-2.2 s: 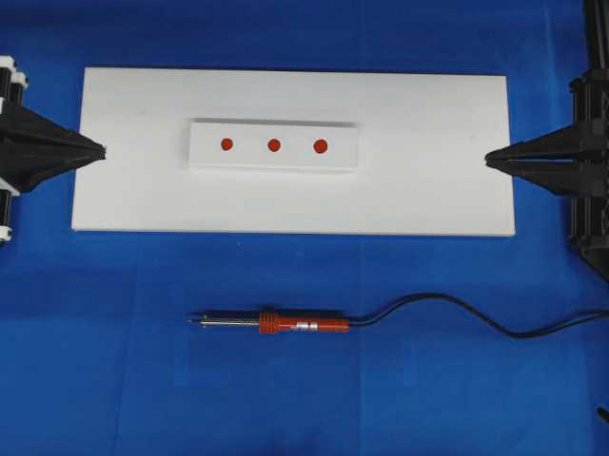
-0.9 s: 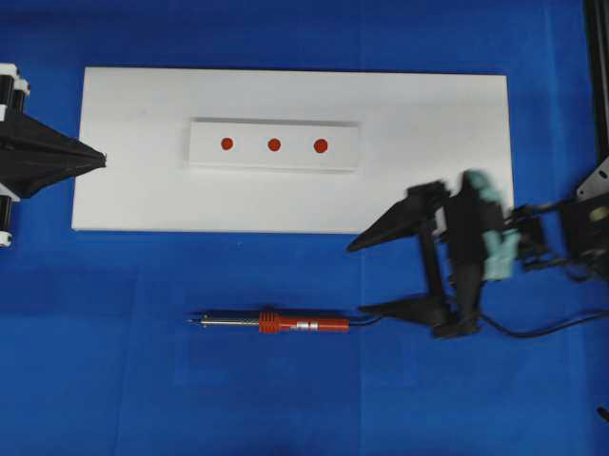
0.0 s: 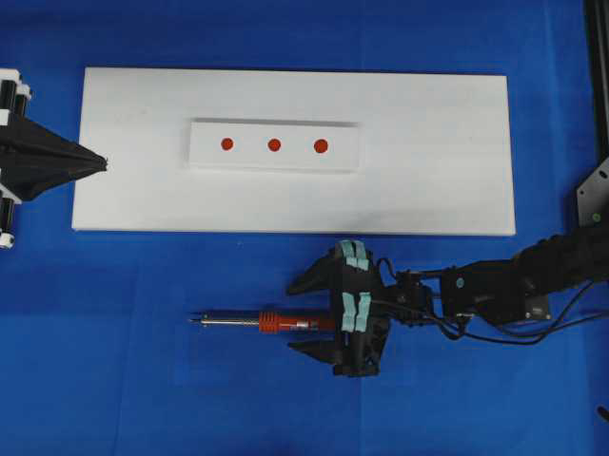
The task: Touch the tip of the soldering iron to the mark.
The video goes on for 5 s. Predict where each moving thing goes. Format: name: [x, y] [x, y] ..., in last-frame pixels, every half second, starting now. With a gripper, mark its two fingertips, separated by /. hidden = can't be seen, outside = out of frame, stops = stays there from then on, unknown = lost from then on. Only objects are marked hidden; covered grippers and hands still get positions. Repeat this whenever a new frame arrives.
red-handled soldering iron: [272, 323] [273, 323] [273, 323] [284, 314] [299, 294] [299, 260] [298, 163] [305, 138] [313, 131] [322, 123] [324, 122]
robot's right gripper: [293, 349]/[297, 292] [292, 332]/[294, 312] [294, 329]/[294, 321] [307, 321]/[307, 313] [324, 293]/[323, 284] [323, 273]/[323, 264] [321, 170]/[322, 161] [325, 119]/[326, 111] [339, 134]/[340, 126] [345, 129]/[345, 121] [345, 129]/[346, 121]

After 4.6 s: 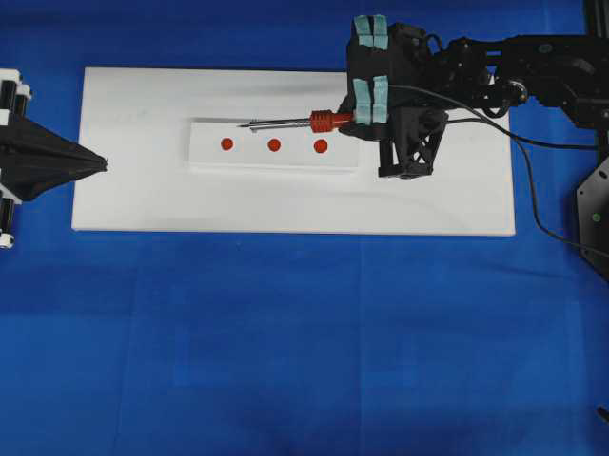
red-handled soldering iron: [324, 122] [324, 122] [324, 122] [320, 125] [310, 135] [303, 141] [302, 141] [302, 141] [302, 140] [300, 131] [303, 116]
robot's right gripper: [345, 129]/[346, 120] [345, 129]/[346, 121] [345, 129]/[346, 121] [344, 131]/[345, 122] [327, 141]/[328, 133] [321, 147]/[322, 139] [321, 147]/[322, 139] [321, 147]/[322, 139] [321, 147]/[322, 139] [321, 145]/[321, 138] [326, 117]/[327, 108]

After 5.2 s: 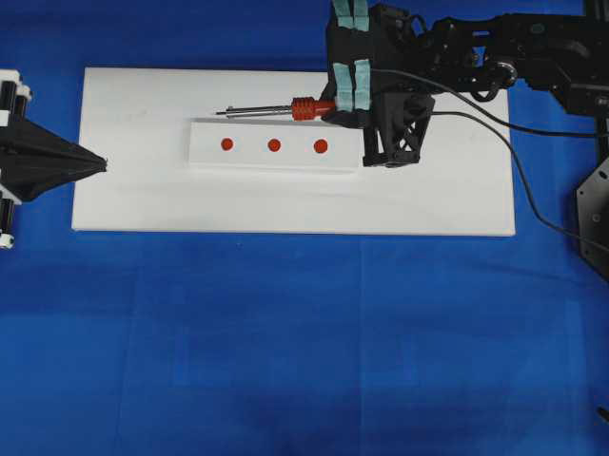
red-handled soldering iron: [305, 109] [319, 110] [371, 114] [371, 114] [371, 114] [369, 118] [357, 130] [352, 138] stops
robot's right gripper: [327, 116]/[327, 108] [338, 117]/[339, 109] [393, 122]/[394, 114] [393, 123]/[394, 115] [393, 123]/[394, 114] [392, 126]/[392, 117] [377, 138]/[377, 130] [371, 146]/[372, 139] stops

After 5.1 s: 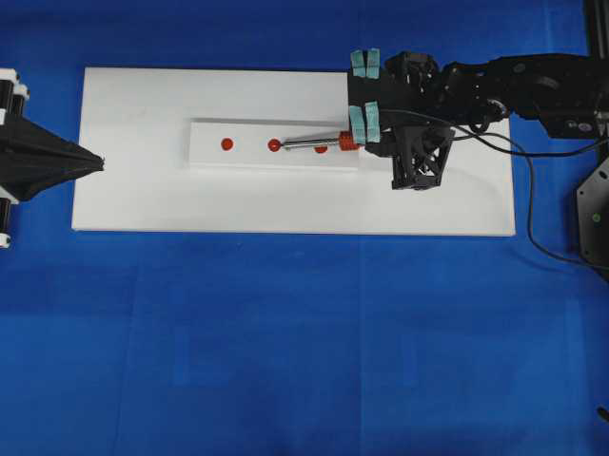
red-handled soldering iron: [350, 141] [352, 141] [355, 125] [359, 103] [389, 107] [414, 112] [414, 112] [412, 124] [405, 135] [402, 140] [402, 142]
robot's right gripper: [371, 149]/[372, 142] [371, 150]/[372, 142] [376, 125]/[376, 116] [380, 111]/[380, 102] [417, 116]/[417, 107] [437, 121]/[438, 113] [437, 122]/[438, 113] [435, 129]/[435, 121] [424, 145]/[425, 137] [423, 151]/[424, 143] [423, 151]/[424, 143]

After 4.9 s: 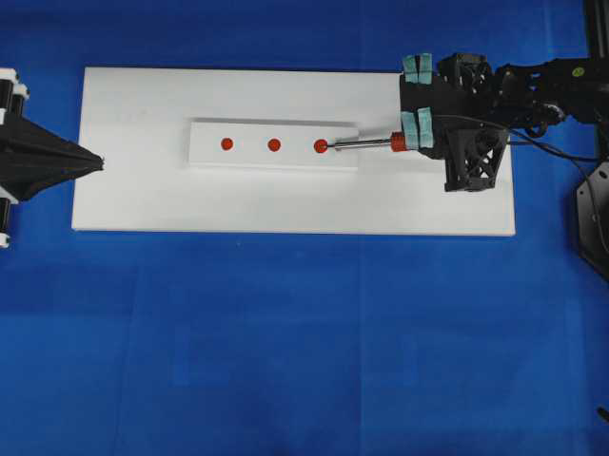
red-handled soldering iron: [402, 142] [402, 142] [402, 142] [402, 136] [404, 134] [408, 154] [409, 214] [385, 291] [334, 300] [297, 299] [272, 302]
robot's right gripper: [423, 151]/[424, 144] [423, 151]/[424, 143] [423, 152]/[424, 144] [423, 151]/[423, 143] [430, 123]/[431, 115] [431, 122]/[432, 113] [431, 223]/[431, 213] [424, 305]/[424, 295] [368, 307]/[369, 298] [298, 302]/[299, 293] [290, 309]/[291, 300]

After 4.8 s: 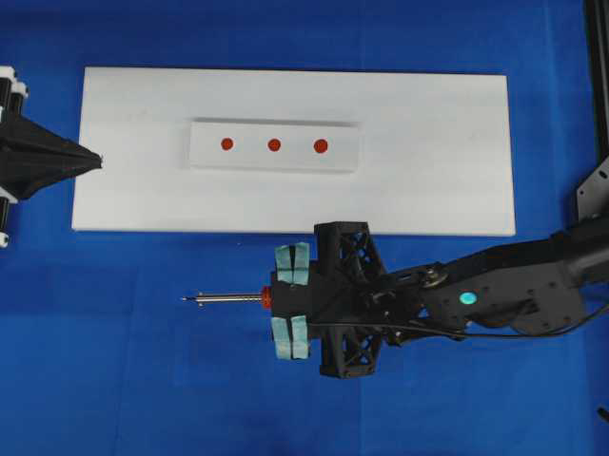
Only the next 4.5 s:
red-handled soldering iron: [275, 297] [266, 310] [261, 314] stops
robot's right gripper: [296, 302]/[297, 293] [283, 319]/[283, 311] [282, 321]/[283, 313] [283, 348]/[289, 290] [288, 336]/[296, 275] [299, 303]/[309, 240] [291, 192]/[309, 133] [342, 179]/[361, 116] [444, 167]/[460, 99] [497, 182]/[507, 120]

